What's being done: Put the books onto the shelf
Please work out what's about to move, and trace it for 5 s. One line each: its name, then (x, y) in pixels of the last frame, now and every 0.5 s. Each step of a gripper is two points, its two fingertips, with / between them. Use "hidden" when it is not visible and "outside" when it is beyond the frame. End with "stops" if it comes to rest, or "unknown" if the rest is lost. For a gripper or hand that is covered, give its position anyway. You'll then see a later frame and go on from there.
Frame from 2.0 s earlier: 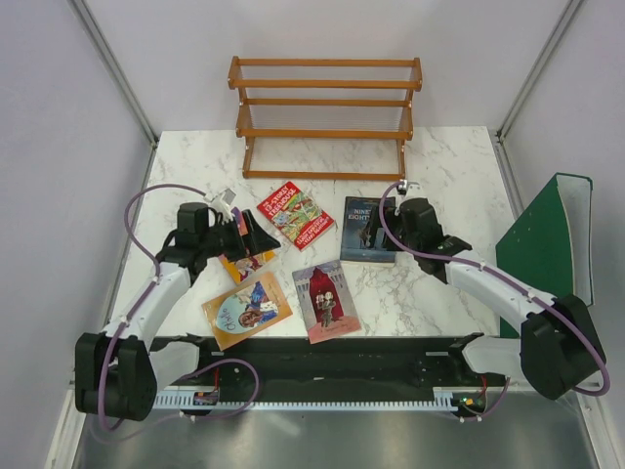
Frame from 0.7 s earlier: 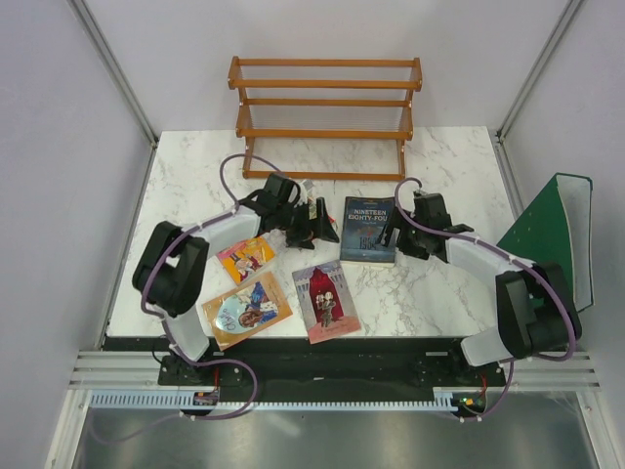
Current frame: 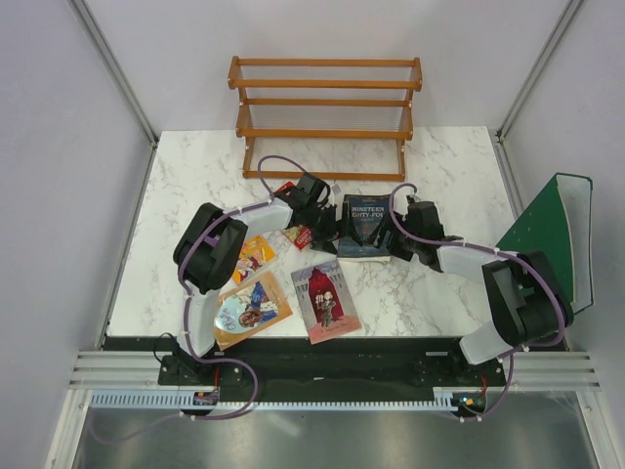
dark blue Nineteen Eighty-Four book: (365, 228) (363, 226) (359, 223) (369, 221) (385, 198) (390, 196) (390, 199) (385, 203) (374, 214) (372, 218) (381, 208)
robot's left gripper: (338, 252)/(361, 246) (335, 254)/(360, 249) (338, 239)/(360, 234) (353, 234)/(355, 233) (364, 216)/(366, 215) (374, 205)/(376, 203) (374, 209)/(376, 207) (372, 211)/(375, 210) (358, 226)/(360, 224) (360, 229)/(362, 226) (369, 221)/(370, 218)
robot's right gripper: (365, 242)/(384, 250) (374, 243)/(376, 244) (373, 241)/(375, 241) (375, 247)/(391, 257) (394, 251)/(399, 269) (375, 247)/(378, 263) (365, 236)/(366, 250) (368, 230)/(368, 246) (374, 236)/(377, 253) (369, 243)/(375, 261) (376, 234)/(379, 252)

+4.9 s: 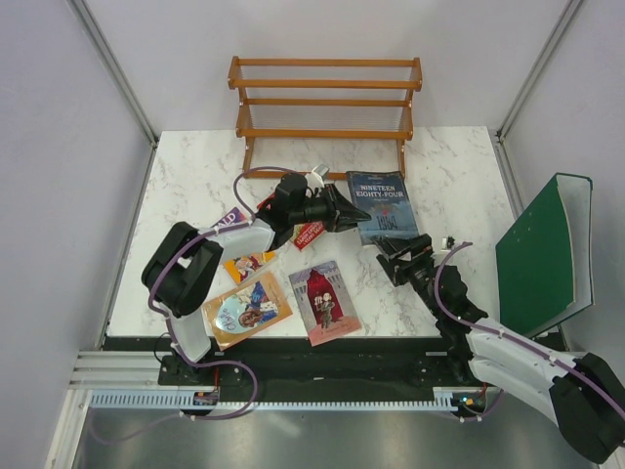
dark blue Nineteen Eighty-Four book: (383, 207) (378, 211) (374, 214) (369, 218) (359, 196) (349, 174) (339, 151) (338, 129) (339, 121) (359, 118) (352, 117)
robot's left gripper: (369, 220)/(370, 217) (361, 231)/(363, 228) (353, 230)/(355, 228) (355, 239)/(358, 237) (329, 245)/(352, 238) (272, 240)/(298, 232) (266, 254)/(292, 247) (265, 257)/(291, 252) (264, 262)/(291, 258) (265, 269)/(291, 265) (265, 274)/(291, 270)
robot's right gripper: (373, 237)/(377, 255) (382, 232)/(385, 249) (378, 232)/(379, 233) (373, 234)/(375, 235) (371, 228)/(374, 230) (362, 204)/(365, 206) (348, 164)/(351, 167) (345, 139)/(347, 143) (342, 129)/(343, 132) (362, 129)/(363, 133) (353, 113)/(359, 130)

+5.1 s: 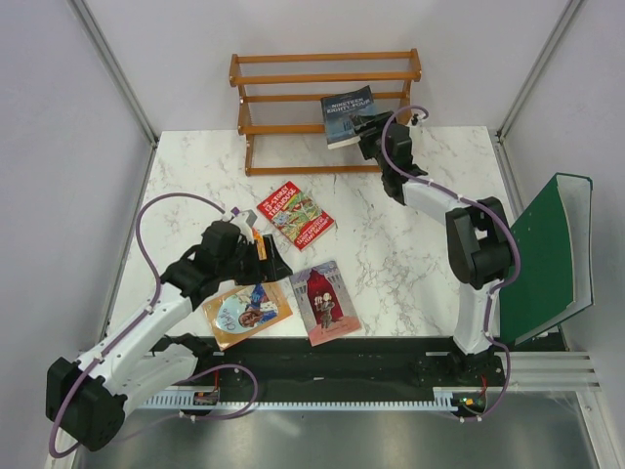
dark blue Nineteen Eighty-Four book: (351, 117) (352, 121) (350, 117) (346, 110) (341, 108) stops
pink book with red curtain: (325, 303) (325, 303) (325, 303) (325, 303) (325, 303) (325, 303) (325, 303) (325, 303) (324, 298) (323, 288) (321, 279)
robot's left gripper: (265, 274)/(291, 271) (266, 278)/(290, 275) (266, 279)/(290, 276) (267, 282)/(291, 279) (268, 284)/(291, 281) (269, 285)/(292, 282) (269, 284)/(293, 280) (275, 297)/(297, 290) (295, 305)/(316, 296) (300, 303)/(320, 295) (292, 281)/(313, 275)
robot's right gripper: (352, 117)/(358, 133) (354, 138)/(358, 146) (352, 138)/(353, 140) (348, 118)/(350, 120) (347, 126)/(348, 128) (341, 120)/(347, 136) (356, 163)/(368, 182) (346, 246)/(367, 257) (332, 284)/(352, 293) (327, 298)/(327, 298) (323, 270)/(323, 270)

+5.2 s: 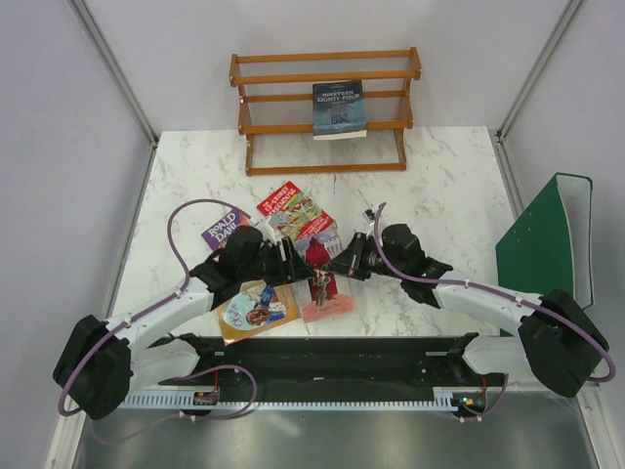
pink book with red curtain: (320, 276) (333, 262) (350, 228) (360, 212) (364, 208) (362, 216) (359, 222) (347, 194) (327, 142) (321, 130) (320, 133)
robot's left gripper: (300, 276)/(314, 272) (316, 259)/(316, 259) (332, 223)/(332, 223) (347, 197)/(347, 197) (347, 204)/(347, 204) (343, 215)/(343, 215) (344, 222)/(344, 222) (288, 218)/(311, 207) (268, 257)/(291, 247) (267, 260)/(290, 250) (265, 262)/(289, 254)
robot's right gripper: (324, 269)/(324, 269) (328, 267)/(346, 275) (367, 261)/(375, 276) (357, 253)/(364, 269) (360, 234)/(365, 247) (371, 237)/(373, 241) (364, 242)/(364, 242) (354, 221)/(354, 221) (335, 156)/(335, 156) (319, 145)/(319, 145) (322, 150)/(322, 150)

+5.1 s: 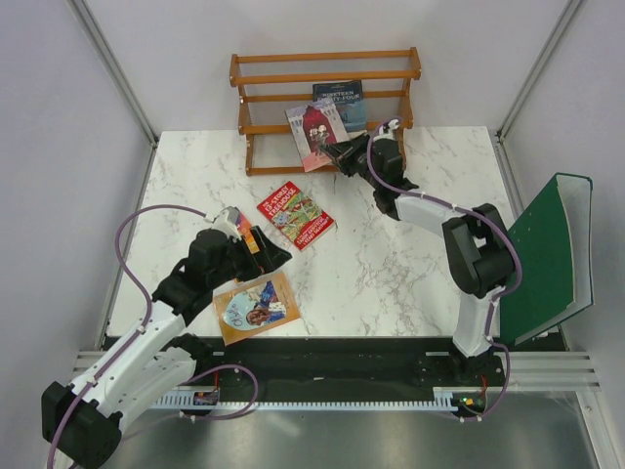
pink book with red curtain: (320, 134) (328, 124) (336, 115) (343, 105) (347, 107) (350, 111) (350, 114) (349, 116) (347, 117) (345, 115) (343, 114)
robot's left gripper: (265, 263)/(289, 254) (265, 264)/(289, 256) (264, 263)/(288, 256) (264, 265)/(288, 257) (264, 266)/(288, 259) (264, 266)/(287, 259) (265, 269)/(288, 263) (265, 272)/(288, 266) stops
robot's right gripper: (323, 147)/(323, 147) (334, 122)/(334, 122) (340, 117)/(340, 118) (343, 105)/(346, 112) (340, 100)/(349, 121) (344, 106)/(361, 127) (354, 124)/(376, 141) (361, 132)/(382, 147) (366, 124)/(381, 134) (363, 123)/(374, 131) (359, 117)/(370, 125)

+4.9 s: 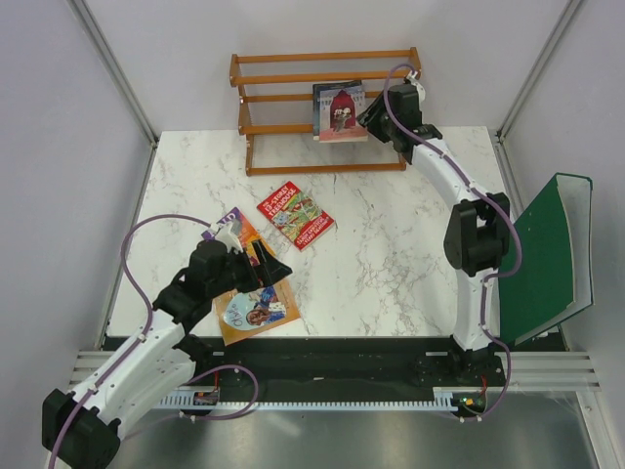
robot's left gripper: (267, 275)/(290, 269) (267, 276)/(290, 269) (267, 279)/(289, 272) (266, 279)/(289, 273) (266, 279)/(289, 273) (266, 279)/(289, 273) (259, 278)/(286, 270) (255, 274)/(283, 265) (237, 285)/(265, 271) (232, 313)/(259, 294) (233, 292)/(259, 272)
robot's right gripper: (359, 118)/(370, 126) (372, 129)/(382, 136) (373, 143)/(373, 143) (356, 157)/(356, 157) (346, 142)/(346, 142) (345, 147)/(345, 147) (314, 224)/(339, 228) (311, 246)/(335, 252) (286, 274)/(310, 276) (265, 295)/(282, 295) (282, 297)/(282, 297)

